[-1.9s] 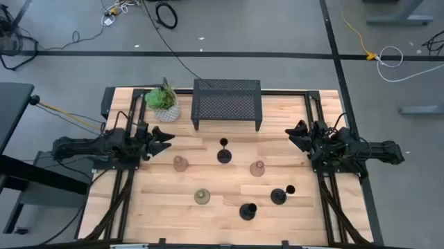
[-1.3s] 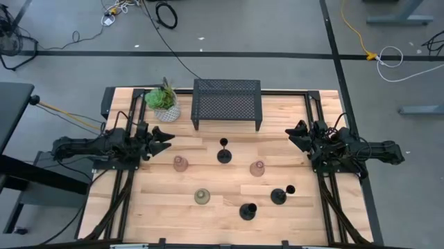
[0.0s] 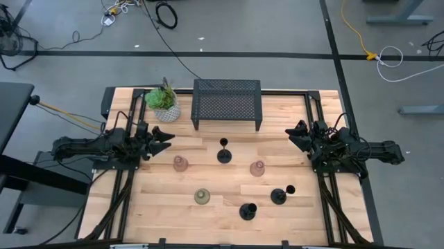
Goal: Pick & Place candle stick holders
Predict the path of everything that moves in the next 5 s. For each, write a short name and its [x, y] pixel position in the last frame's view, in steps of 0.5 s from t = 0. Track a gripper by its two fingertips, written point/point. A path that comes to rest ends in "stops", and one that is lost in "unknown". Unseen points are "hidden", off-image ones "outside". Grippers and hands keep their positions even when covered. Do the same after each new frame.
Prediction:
thin black candlestick holder: [282, 195] [282, 195] [282, 195] [282, 195] [282, 195] [282, 195] [282, 195] [282, 195] [283, 144] [262, 80] [246, 73]
robot's left gripper: [175, 137]/[171, 144] [172, 127]/[172, 133] [171, 124]/[171, 130] stops
robot's right gripper: [288, 136]/[285, 131] [292, 130]/[290, 125] [294, 141]/[289, 138] [303, 181]/[301, 179] [313, 195]/[313, 191] [303, 198]/[303, 197] [289, 198]/[292, 191] [278, 189]/[280, 185] [284, 158]/[287, 154] [265, 76]/[268, 72] [241, 64]/[244, 61]

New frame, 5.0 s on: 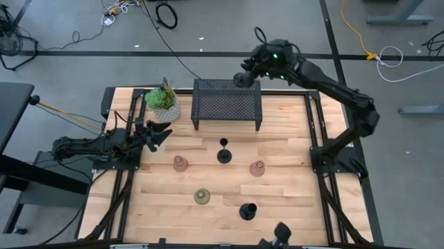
thin black candlestick holder: [246, 73] [246, 75] [242, 76] [239, 76] [236, 76] [233, 76] stops
robot's right gripper: [241, 64]/[244, 61] [240, 66]/[243, 63] [242, 67]/[245, 64] [243, 67]/[246, 65] [233, 66]/[235, 63] [227, 66]/[230, 64] [226, 67]/[229, 64] [224, 65]/[228, 62] [228, 62]/[234, 57] [231, 60]/[238, 53] [249, 58]/[258, 50]

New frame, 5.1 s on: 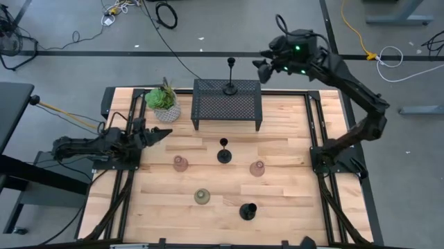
thin black candlestick holder: [224, 151] [224, 151] [224, 151] [224, 151] [221, 144] [217, 120] [213, 96] [210, 77] stops
robot's left gripper: [172, 130]/[167, 132] [195, 137]/[195, 146] [221, 141]/[222, 151] [233, 145]/[233, 146] [230, 129]/[230, 130] [205, 69]/[205, 70] [218, 70]/[218, 71] [218, 68]/[218, 69] [217, 66]/[217, 67] [214, 62]/[217, 66] [214, 60]/[218, 68]
robot's right gripper: [253, 61]/[261, 53] [263, 61]/[271, 54] [262, 64]/[270, 56] [264, 68]/[272, 58] [265, 68]/[273, 59] [263, 64]/[271, 56] stops

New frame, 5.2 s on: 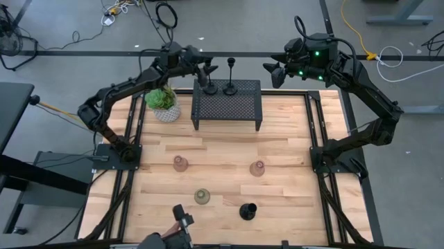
pink glass candle holder: [180, 164] [180, 164] [180, 164] [180, 164] [180, 164] [180, 164] [180, 164] [180, 164] [187, 161] [195, 142] [202, 106]
robot's left gripper: [213, 58]/[217, 66] [207, 61]/[212, 70] [199, 64]/[203, 73] [180, 116]/[182, 124] [174, 143]/[180, 151] [172, 154]/[179, 163] [174, 159]/[181, 167] [175, 160]/[181, 168] [178, 163]/[179, 165] [199, 129]/[200, 130] [202, 101]/[203, 102]

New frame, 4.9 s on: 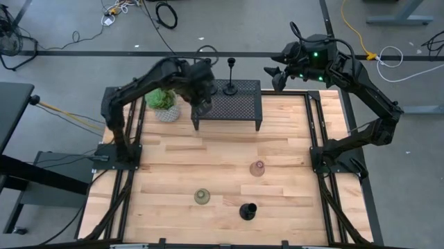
pink glass candle holder: [201, 106] [206, 106] [207, 104] [208, 102] [208, 101] [208, 100] hidden [208, 100] stops
robot's left gripper: [200, 101]/[201, 103] [204, 103]/[205, 104] [207, 99]/[208, 101] [209, 97]/[210, 100] [209, 96]/[211, 98] [211, 95]/[212, 98] [211, 112]/[212, 114] [202, 171]/[202, 172] [198, 191]/[201, 196] [201, 192]/[207, 200] [201, 194]/[207, 202]

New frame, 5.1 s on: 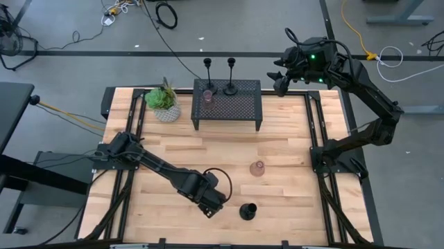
green glass candle holder: hidden hidden hidden [218, 162] [218, 117] [221, 106] [225, 103] stops
robot's left gripper: [199, 194]/[206, 202] [201, 198]/[206, 205] [201, 193]/[202, 195] [214, 150]/[215, 151] [216, 109]/[217, 110] [219, 94]/[220, 95] [222, 95]/[222, 97] [222, 97]/[223, 99] [224, 97]/[224, 99] stops

